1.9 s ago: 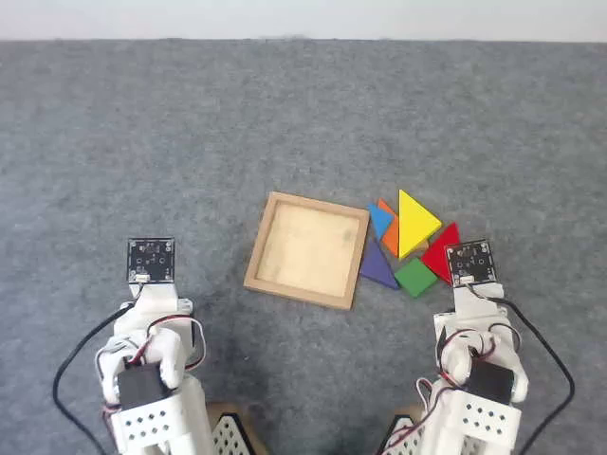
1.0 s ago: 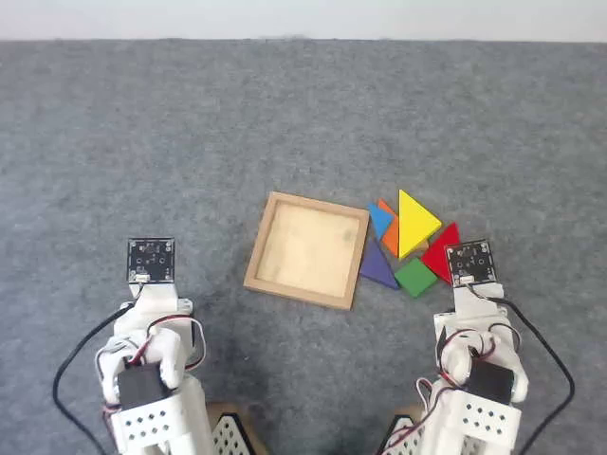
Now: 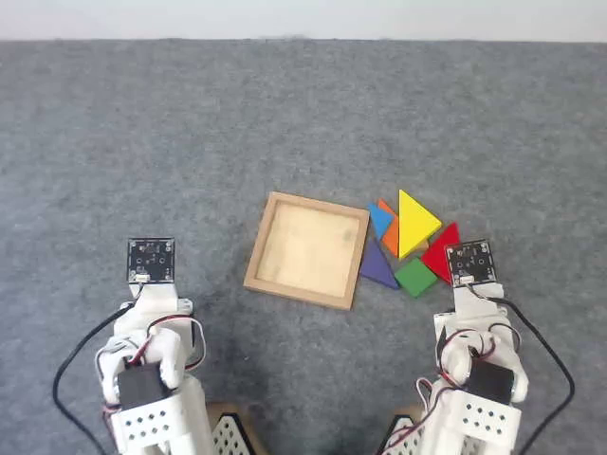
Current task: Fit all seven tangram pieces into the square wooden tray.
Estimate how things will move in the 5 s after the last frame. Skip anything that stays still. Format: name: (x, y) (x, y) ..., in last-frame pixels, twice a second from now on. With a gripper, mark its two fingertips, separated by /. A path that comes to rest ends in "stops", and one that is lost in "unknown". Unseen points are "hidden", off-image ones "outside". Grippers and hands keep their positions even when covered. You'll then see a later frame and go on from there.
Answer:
red large triangle: (444, 257) (444, 257) (444, 257) (444, 257) (444, 257) (444, 257) (446, 255) (446, 252) (448, 250) (399, 236) (350, 222)
right gripper: (461, 317)/(470, 316) (451, 315)/(460, 313) (465, 317)/(474, 315) (450, 284)/(462, 282) (435, 252)/(449, 249) (424, 246)/(449, 241) (421, 257)/(463, 246) (420, 259)/(463, 247) (427, 258)/(460, 249) (382, 246)/(411, 233) (338, 233)/(363, 216)

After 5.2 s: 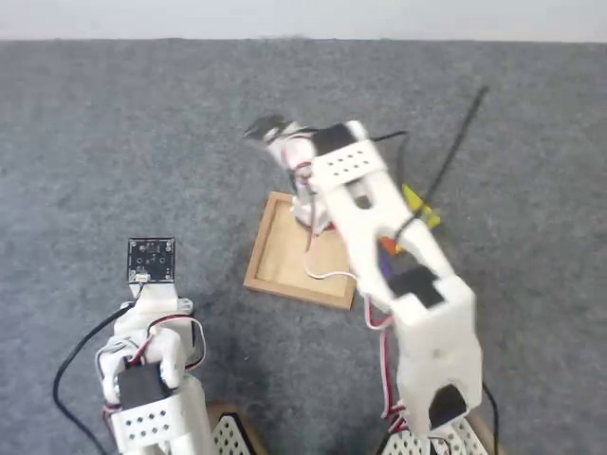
red large triangle: (330, 216) hidden hidden (316, 226) (316, 226) (316, 226) (316, 226) (316, 226) (313, 219) (311, 214) (311, 214)
orange parallelogram: (388, 227) hidden (388, 227) (388, 227) (388, 227) (388, 227) (388, 227) hidden hidden hidden (383, 211)
blue small triangle: hidden hidden hidden (376, 220) (375, 220) (375, 220) (375, 220) hidden hidden hidden (373, 196)
right gripper: (320, 228)/(343, 209) (302, 239)/(322, 212) (306, 248)/(323, 217) (304, 245)/(324, 210) (332, 235)/(354, 207) (383, 226)/(402, 211) (414, 221)/(431, 216) (365, 232)/(378, 226) (340, 229)/(352, 224) (343, 220)/(355, 215) (380, 218)/(397, 215)

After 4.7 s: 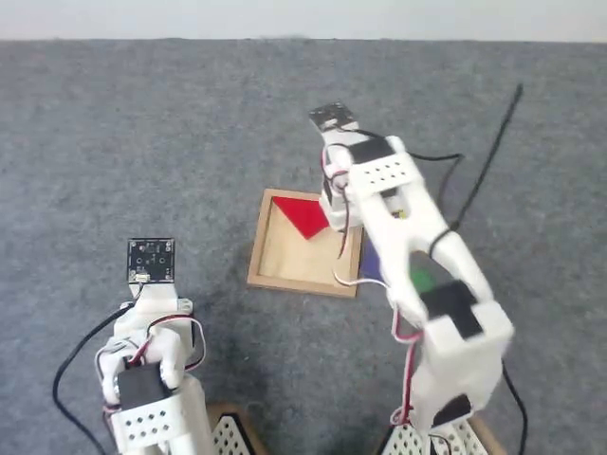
yellow large triangle: (414, 219) (414, 219) (414, 221) (414, 223) (412, 222) (412, 222) (410, 218) (380, 218) (316, 233) (291, 242) (289, 240)
right gripper: (347, 217)/(359, 212) (401, 219)/(422, 217) (399, 222)/(429, 219) (396, 225)/(435, 221) (395, 227)/(432, 223) (395, 229)/(429, 224) (395, 225)/(428, 220) (365, 221)/(397, 216) (302, 233)/(333, 227) (278, 242)/(310, 236) (276, 241)/(308, 236)

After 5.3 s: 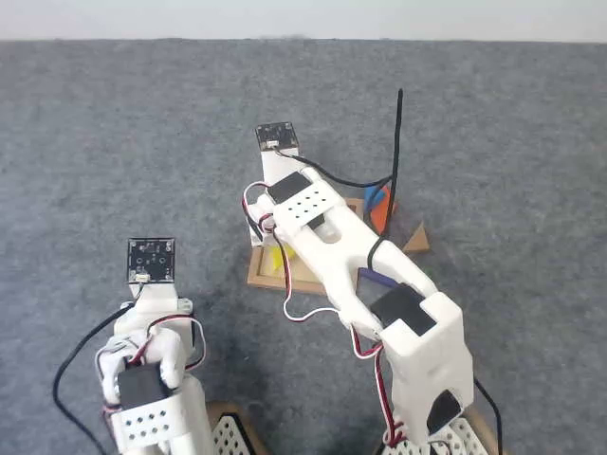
orange parallelogram: (383, 211) (383, 211) (383, 211) (383, 211) (383, 211) (383, 211) (383, 211) (383, 211) hidden hidden (400, 213)
right gripper: (275, 238)/(307, 233) (282, 229)/(319, 221) (312, 233)/(334, 225) (324, 265)/(335, 260) (311, 264)/(320, 259) (301, 254)/(310, 249) (320, 276)/(329, 271) (341, 259)/(351, 254) (390, 221)/(400, 221) (378, 218)/(390, 219) (387, 214)/(402, 216)

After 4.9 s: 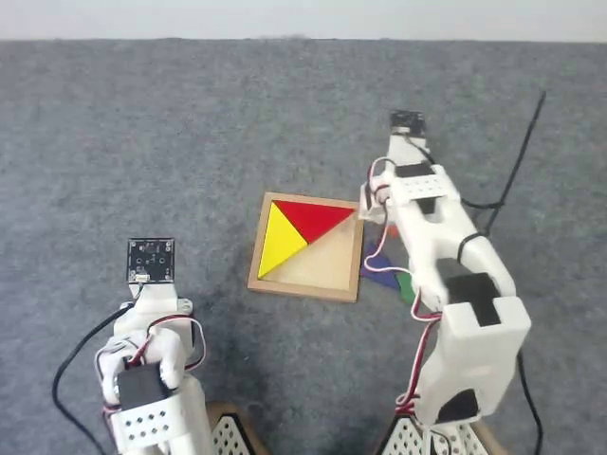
orange parallelogram: (393, 212) (415, 214) (415, 214) hidden hidden (427, 215) (432, 214) (433, 214) hidden (437, 214) (448, 214)
right gripper: (379, 214)/(395, 216) (403, 211)/(419, 214) (400, 210)/(415, 212) (396, 213)/(411, 214) (408, 214)/(424, 215) (417, 215)/(433, 217) (421, 216)/(437, 218) (422, 215)/(439, 218) (414, 209)/(430, 210) (423, 213)/(438, 214) (446, 219)/(463, 223)

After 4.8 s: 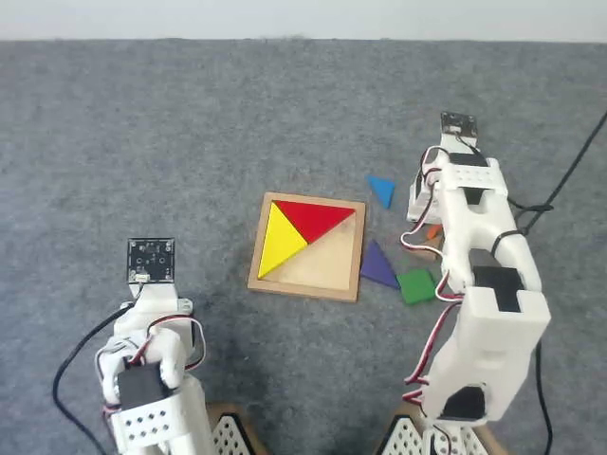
orange parallelogram: (439, 214) (462, 213) (460, 214) (458, 214) (449, 207) (372, 220) (347, 230) (338, 238) (342, 240) stops
right gripper: (427, 217)/(443, 219) (475, 223)/(493, 228) (448, 207)/(478, 210) (444, 210)/(472, 213) (438, 202)/(463, 204) (362, 212)/(386, 209) (335, 224)/(359, 221) (325, 234)/(350, 233) (322, 236)/(356, 233) (363, 242)/(394, 239) (415, 250)/(440, 246)

